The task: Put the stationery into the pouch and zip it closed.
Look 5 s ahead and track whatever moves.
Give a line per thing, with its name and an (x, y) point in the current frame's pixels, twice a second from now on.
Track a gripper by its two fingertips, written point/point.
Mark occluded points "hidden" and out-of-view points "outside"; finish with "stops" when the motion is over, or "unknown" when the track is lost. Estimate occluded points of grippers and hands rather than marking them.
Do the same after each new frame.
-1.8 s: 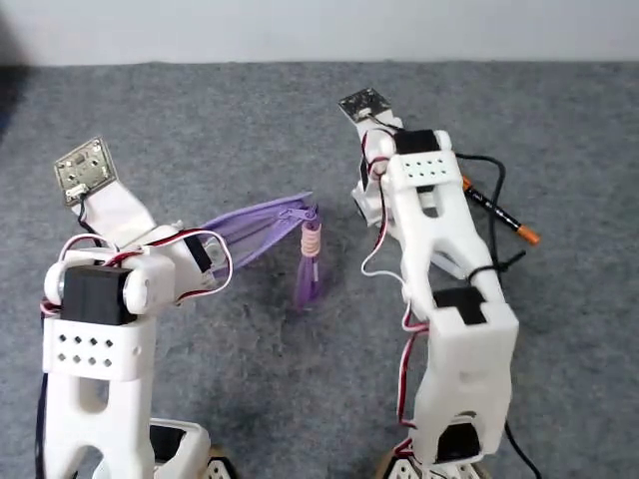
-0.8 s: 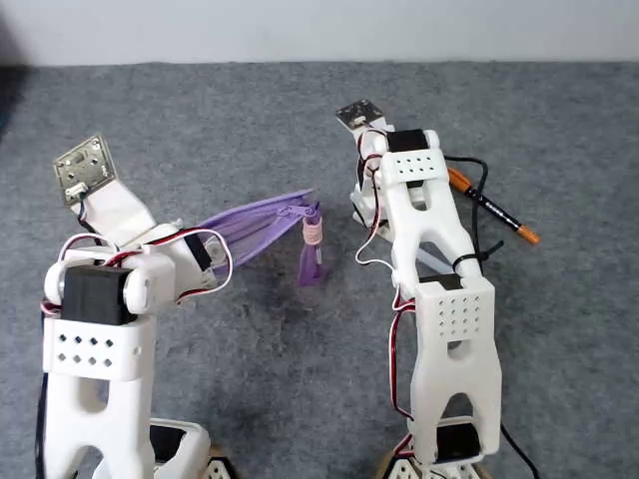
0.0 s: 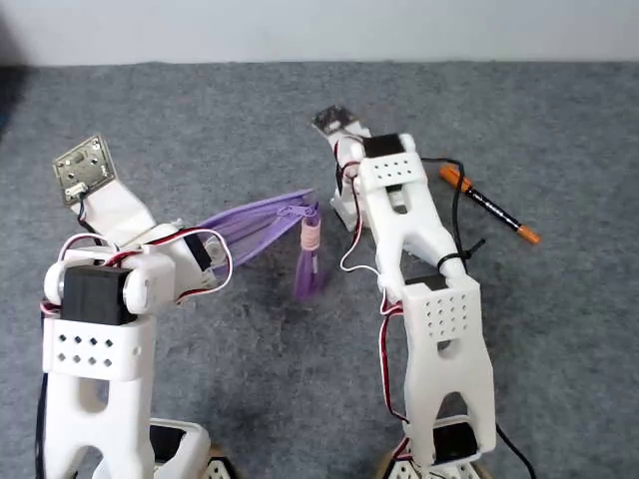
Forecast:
white pen: (401, 242) (409, 244) (416, 247) (423, 247) hidden (292, 190) (245, 164) hidden hidden (232, 243) (232, 243)
right gripper: (363, 222)/(372, 215) (374, 216)/(384, 209) (385, 210)/(395, 203) (390, 222)/(401, 214) (348, 224)/(366, 214) (269, 172)/(295, 158) (220, 152)/(247, 131) (223, 192)/(255, 160) (320, 194)/(359, 173) (426, 193)/(469, 183) (453, 206)/(493, 191)

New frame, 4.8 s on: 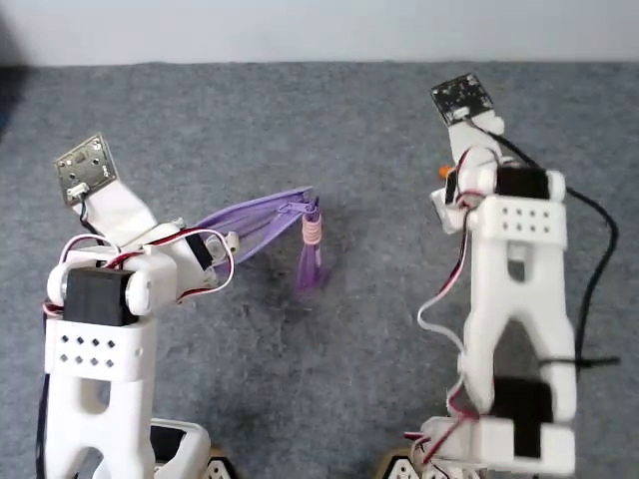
orange and black marker: (489, 205) (489, 205) (489, 205) (483, 211) (476, 218) (394, 192) (312, 167) (231, 142) (259, 198) (253, 233) (242, 241)
right gripper: (451, 210)/(493, 195) (455, 200)/(493, 187) (451, 194)/(477, 178) (457, 185)/(475, 175) (462, 176)/(473, 172) (378, 162)/(394, 156) (295, 149)/(315, 140) (211, 136)/(237, 124) (236, 194)/(261, 170) (283, 218)/(319, 192) (312, 229)/(354, 215)

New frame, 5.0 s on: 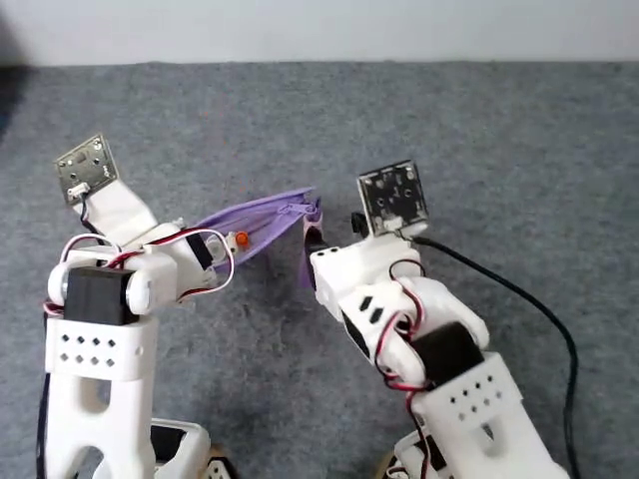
translucent pouch with purple zipper: (246, 234) (246, 234) (246, 234) (247, 235) (264, 225) (281, 215) (288, 250) (285, 257) (310, 272) (322, 283) (319, 282)
white pen: (232, 243) (232, 243) (232, 243) (232, 243) (248, 243) (265, 242) hidden hidden hidden hidden hidden
orange and black marker: (242, 241) (242, 241) (242, 241) (242, 241) hidden hidden hidden hidden hidden (316, 301) hidden
left gripper: (203, 250)/(209, 257) (203, 250)/(209, 257) (203, 250)/(209, 257) (203, 250)/(209, 257) (181, 255)/(229, 253) (159, 260)/(249, 248) (181, 272)/(262, 268) (203, 272)/(249, 271) (202, 229)/(249, 224) (198, 213)/(246, 206) (191, 239)/(241, 237)
right gripper: (312, 229)/(354, 215) (299, 227)/(342, 213) (299, 219)/(327, 211) (304, 226)/(329, 216) (313, 195)/(338, 179) (322, 164)/(347, 142) (299, 158)/(318, 142) (292, 176)/(310, 159) (295, 207)/(312, 189) (298, 224)/(314, 206) (298, 218)/(314, 200)

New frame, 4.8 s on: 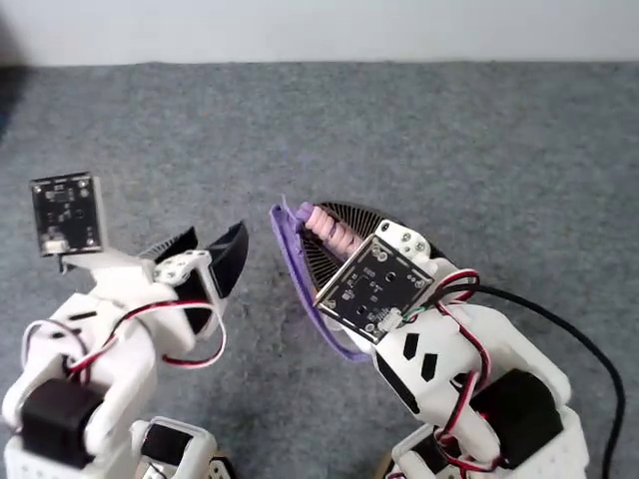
translucent pouch with purple zipper: (319, 284) (319, 279) (324, 277) (329, 284) (325, 293) (307, 285) (296, 271) (291, 280) (290, 282) (290, 282) (283, 284)
orange and black marker: hidden hidden hidden hidden hidden (310, 297) hidden hidden hidden hidden (316, 274)
left gripper: (193, 228)/(243, 223) (188, 256)/(240, 258) (259, 266)/(284, 272) (276, 257)/(285, 259) (248, 256)/(257, 258) (208, 258)/(226, 265) (203, 273)/(264, 309) (212, 276)/(291, 326) (237, 275)/(293, 316) (262, 277)/(292, 303) (268, 270)/(284, 277)
right gripper: (300, 223)/(316, 205) (297, 212)/(310, 194) (289, 205)/(303, 187) (299, 230)/(318, 216) (310, 260)/(331, 247) (316, 261)/(333, 244) (311, 249)/(326, 233) (296, 258)/(311, 242) (296, 260)/(311, 243) (310, 260)/(323, 243) (329, 261)/(342, 245)

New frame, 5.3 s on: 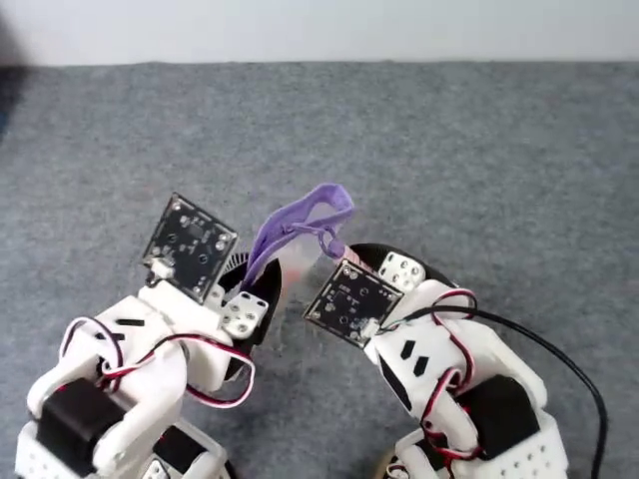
translucent pouch with purple zipper: (270, 289) (268, 299) (280, 297) (276, 299) (276, 303) (273, 303) (268, 300) (265, 301) (262, 298) stops
left gripper: (260, 254)/(277, 259) (261, 259)/(279, 265) (252, 249)/(306, 276) (262, 242)/(308, 270) (265, 231)/(308, 263) (271, 227)/(305, 255) (271, 228)/(294, 242) (264, 233)/(284, 241) (249, 241)/(269, 248) (241, 246)/(262, 253) (241, 246)/(262, 253)
right gripper: (334, 261)/(351, 245) (321, 244)/(334, 226) (321, 234)/(334, 216) (301, 247)/(312, 230) (303, 245)/(315, 227) (310, 240)/(322, 222) (323, 230)/(335, 211) (351, 216)/(363, 200) (375, 207)/(387, 192) (356, 226)/(368, 211) (351, 239)/(383, 208)

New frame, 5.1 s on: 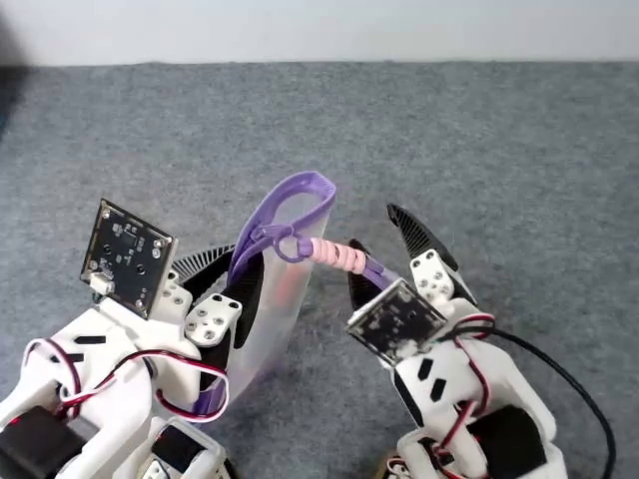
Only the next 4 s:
translucent pouch with purple zipper: (260, 296) (261, 297) (261, 297) (261, 297) (261, 297) (261, 297) (261, 297) (269, 297) (277, 297)
right gripper: (352, 241)/(389, 206) (313, 267)/(332, 239) (314, 273)/(333, 239) (311, 279)/(335, 233) (301, 278)/(323, 239) (294, 267)/(314, 234) (297, 252)/(314, 227) (333, 229)/(350, 210) (378, 204)/(394, 190)

